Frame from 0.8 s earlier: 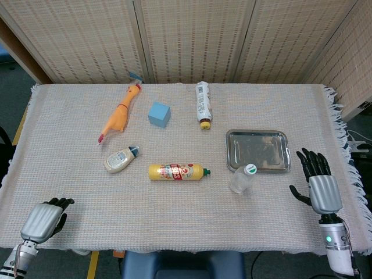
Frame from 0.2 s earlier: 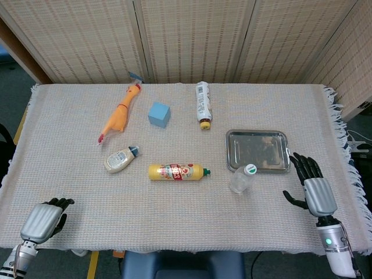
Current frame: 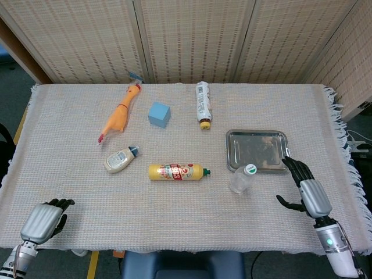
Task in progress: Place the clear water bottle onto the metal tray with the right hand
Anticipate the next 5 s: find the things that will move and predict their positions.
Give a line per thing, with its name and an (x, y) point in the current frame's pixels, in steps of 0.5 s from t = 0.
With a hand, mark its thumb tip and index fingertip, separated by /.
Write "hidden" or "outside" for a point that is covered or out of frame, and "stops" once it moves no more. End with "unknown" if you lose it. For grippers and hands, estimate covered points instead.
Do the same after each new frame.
clear water bottle: (242, 178) (242, 178) (243, 178) (250, 172) (254, 158) (237, 170) (249, 155) (246, 160) (242, 167) (231, 169) (227, 169)
right robot hand: (277, 196)/(282, 159) (252, 193)/(253, 155) (247, 185)/(247, 163) (252, 177)/(252, 158) (254, 168)/(254, 149) (244, 175)/(242, 154) (252, 165)/(252, 145) (248, 169)/(247, 150) (246, 174)/(244, 154) (234, 177)/(232, 156) (230, 177)/(228, 155)

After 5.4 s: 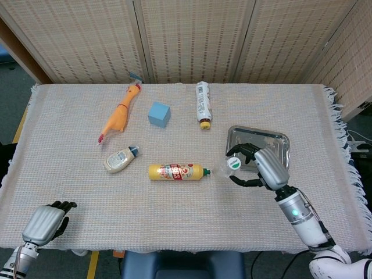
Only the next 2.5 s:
clear water bottle: (226, 168) (239, 154) (243, 147) (246, 147) stops
right robot hand: (230, 177)/(227, 155) (240, 161)/(238, 142) (246, 151)/(245, 133) (250, 152)/(249, 126) (257, 158)/(257, 124) (279, 174)/(281, 141)

